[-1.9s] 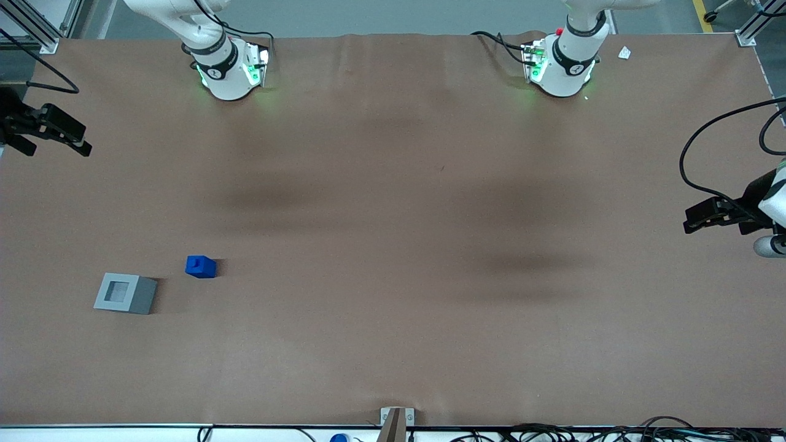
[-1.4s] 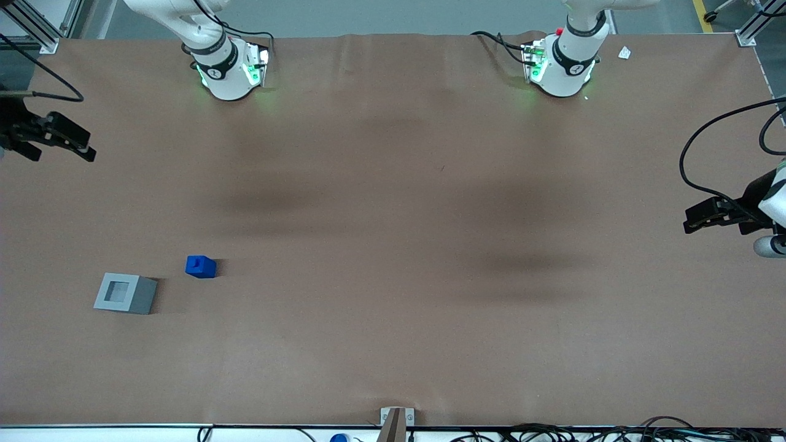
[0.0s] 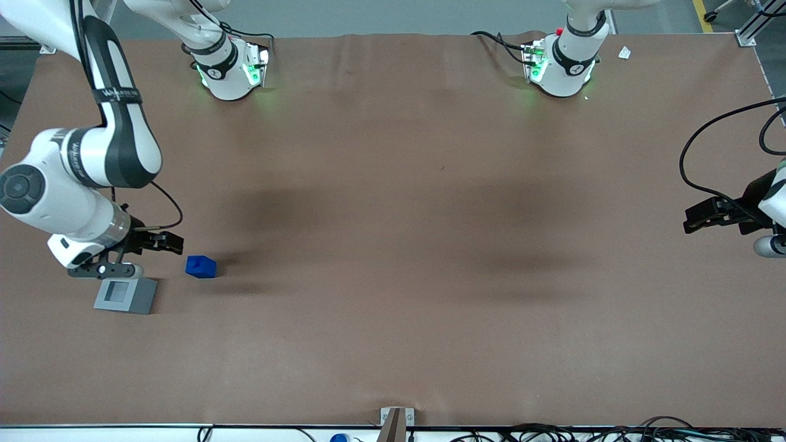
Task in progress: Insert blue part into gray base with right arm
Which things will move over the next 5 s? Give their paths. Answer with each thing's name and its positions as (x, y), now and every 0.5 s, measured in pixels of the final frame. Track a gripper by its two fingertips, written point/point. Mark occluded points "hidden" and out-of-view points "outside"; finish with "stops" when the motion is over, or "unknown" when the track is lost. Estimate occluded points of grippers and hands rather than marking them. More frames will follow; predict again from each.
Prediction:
blue block part: (201, 266) (201, 266) (201, 266) (201, 266) (201, 266) (201, 266) (201, 266) (191, 268) (169, 267) (146, 263) (125, 266)
gripper: (143, 251)/(180, 251) (166, 264)/(201, 263) (175, 265)/(206, 264) (180, 267)/(209, 267) (184, 267)/(208, 267) (187, 268)/(205, 267) (187, 267)/(205, 267) (179, 268)/(198, 267) (154, 264)/(174, 264) (128, 263)/(149, 264) (106, 265)/(127, 267)

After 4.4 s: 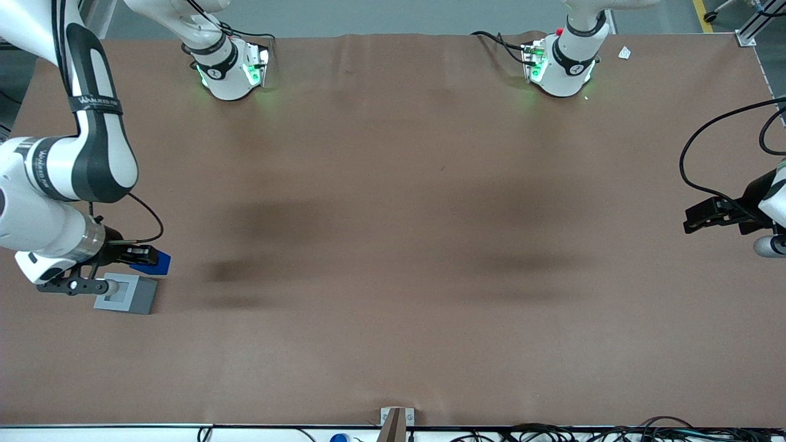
blue block part: (152, 262) (132, 265) (108, 268) (91, 269) (92, 277) (94, 284) (93, 290) (105, 289) stops
gripper: (135, 261)/(156, 262) (113, 265)/(134, 266) (89, 267)/(111, 269) (73, 268)/(95, 270) (66, 281)/(88, 283) (72, 290)/(93, 293) (74, 291)/(95, 293) (85, 289)/(105, 291) stops

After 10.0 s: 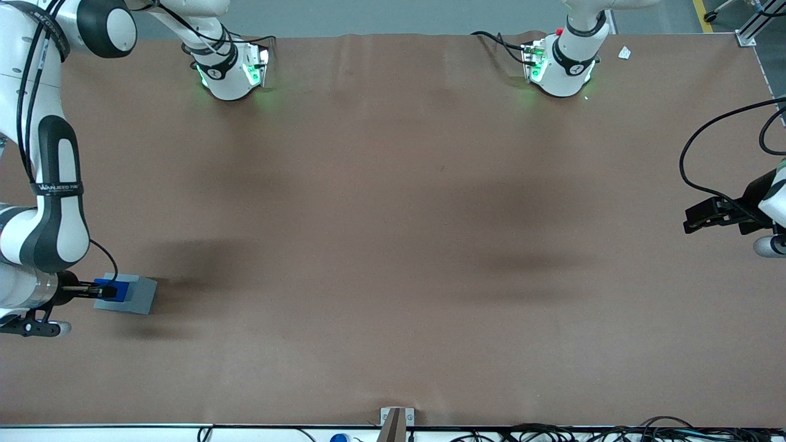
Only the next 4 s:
gripper: (95, 291)/(114, 293) (81, 289)/(117, 292) (56, 275)/(96, 277) (24, 230)/(67, 231) (10, 160)/(58, 158) (43, 125)/(91, 122) (42, 129)/(91, 126) (39, 137)/(87, 135) (31, 146)/(81, 143)

